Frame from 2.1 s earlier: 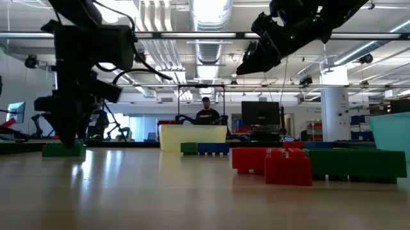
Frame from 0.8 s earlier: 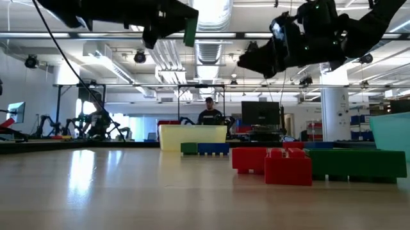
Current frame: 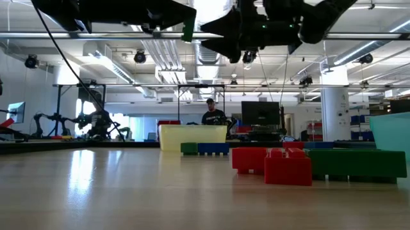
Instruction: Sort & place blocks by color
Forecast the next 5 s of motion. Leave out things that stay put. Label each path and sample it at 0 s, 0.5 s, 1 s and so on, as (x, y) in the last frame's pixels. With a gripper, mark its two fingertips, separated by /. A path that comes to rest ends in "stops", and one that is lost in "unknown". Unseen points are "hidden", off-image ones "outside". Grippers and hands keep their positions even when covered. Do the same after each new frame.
green block: (189, 27) (185, 25) (184, 28) (187, 38) (197, 63) (199, 111) (194, 120) (190, 132) (185, 144) stops
robot's left gripper: (191, 17)/(193, 14) (186, 15)/(189, 12) (186, 19)/(190, 14) (186, 24)/(190, 17) (168, 31)/(177, 25) (163, 31)/(173, 22) (164, 25)/(173, 16) (167, 32)/(177, 23) (175, 47)/(185, 38) (181, 50)/(190, 37) (181, 50)/(190, 37)
robot's right gripper: (200, 30)/(201, 43) (183, 38)/(183, 48) (182, 20)/(181, 27) (181, 23)/(180, 28) (195, 64)/(197, 64) (194, 113)/(197, 111) (187, 119)/(193, 118) (200, 91)/(206, 93) (224, 72)/(227, 76) (230, 91)/(230, 94) (221, 130)/(224, 128)

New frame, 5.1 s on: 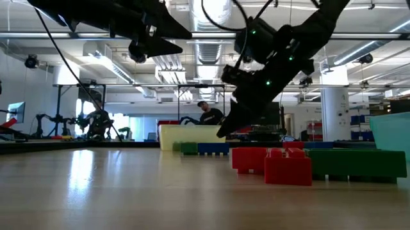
blue block: (213, 149) (213, 149) (215, 149) (220, 86) (224, 10) (222, 8) (224, 11) (200, 22) hidden hidden hidden
robot's left gripper: (181, 50)/(190, 38) (181, 50)/(190, 38) (181, 49)/(190, 37) (185, 42)/(192, 27) (205, 25)/(209, 4) (225, 5)/outside outside (221, 18)/(223, 7) (98, 35)/(105, 20) outside outside
robot's right gripper: (217, 136)/(222, 133) (217, 150)/(221, 146) (220, 152)/(221, 150) (223, 89)/(224, 92) (223, 11)/(222, 20) (223, 8)/(222, 18) (223, 11)/(222, 20) (229, 7)/(227, 30) (242, 5)/(244, 23) (239, 13)/(242, 29) (247, 1)/(244, 25)

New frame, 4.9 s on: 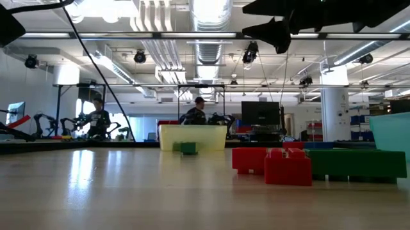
red block: (293, 147) (293, 147) (293, 147) (293, 147) (293, 147) (293, 147) (289, 140) (280, 121) (254, 66) (245, 47) (262, 84)
robot's left gripper: outside outside (144, 57)/(151, 45) (137, 95)/(146, 92) (139, 89)/(149, 87) (145, 86)/(155, 83) (147, 84)/(158, 81) (150, 78)/(160, 75) (165, 55)/(173, 52) (173, 40)/(179, 39) (161, 58)/(168, 62)
robot's right gripper: (242, 10)/(242, 30) (266, 14)/(263, 41) (270, 89)/(278, 93) (286, 134)/(292, 132) (299, 144)/(298, 140) (293, 152)/(292, 149) (285, 150)/(285, 148) (272, 122)/(273, 122) (247, 60)/(247, 65) (235, 28)/(234, 36) (244, 94)/(247, 97)

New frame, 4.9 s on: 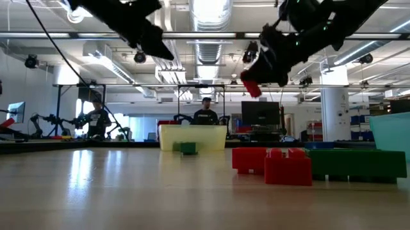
red block: (250, 84) (309, 83) hidden hidden hidden hidden hidden hidden hidden hidden hidden
blue block: (318, 147) (318, 147) (318, 147) (318, 147) (318, 147) (318, 147) (318, 147) (318, 147) (315, 145) (305, 137) (269, 98)
robot's left gripper: (164, 54)/(171, 58) (158, 54)/(166, 59) (163, 43)/(173, 42) (170, 27)/(178, 20) (173, 31)/(180, 18) stops
robot's right gripper: (242, 80)/(244, 83) (299, 85)/(301, 91) outside outside (356, 70)/(352, 75) (324, 90)/(316, 89) (337, 132)/(318, 130) (333, 145)/(315, 142) (313, 148)/(301, 144) (304, 143)/(299, 140) (263, 92)/(261, 93)

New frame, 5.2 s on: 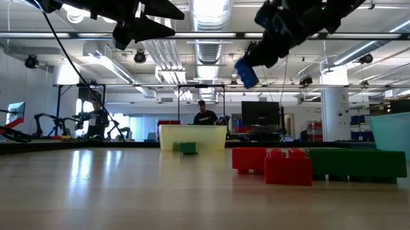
blue block: (247, 73) (225, 7) (208, 16) (201, 26) (201, 27) (201, 30) (202, 33) hidden hidden hidden hidden
robot's left gripper: (174, 31)/(182, 17) (180, 19)/outside (196, 19)/outside (196, 33)/(204, 18) (198, 32)/(202, 24) (197, 34)/(202, 27) (196, 43)/(201, 35) (199, 48)/(205, 36) outside outside outside
robot's right gripper: (243, 62)/(241, 65) outside outside/(208, 8) (204, 11)/(204, 19) (203, 13)/(203, 21) (203, 12)/(203, 28) outside/(215, 16) outside outside/(243, 4) outside/(239, 17) (241, 1)/(239, 18)

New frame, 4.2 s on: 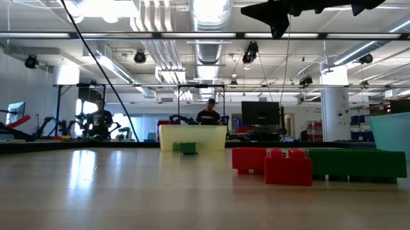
green block: (189, 148) (189, 148) (189, 148) (189, 148) (189, 148) (189, 148) (189, 148) (190, 148) (195, 147) (198, 138) (202, 96)
robot's left gripper: outside outside outside (117, 36)/(120, 25) (180, 19)/(180, 14) (157, 41)/(164, 41) (150, 34)/(157, 33) (146, 29)/(153, 27) stops
robot's right gripper: outside/(241, 10) outside/(239, 16) (241, 4)/(239, 21) (244, 36)/(248, 48) (238, 51)/(244, 62) (215, 83)/(227, 89) (186, 109)/(207, 114) (181, 139)/(204, 140) (195, 152)/(213, 148) (203, 144)/(207, 143) (207, 100)/(210, 100)

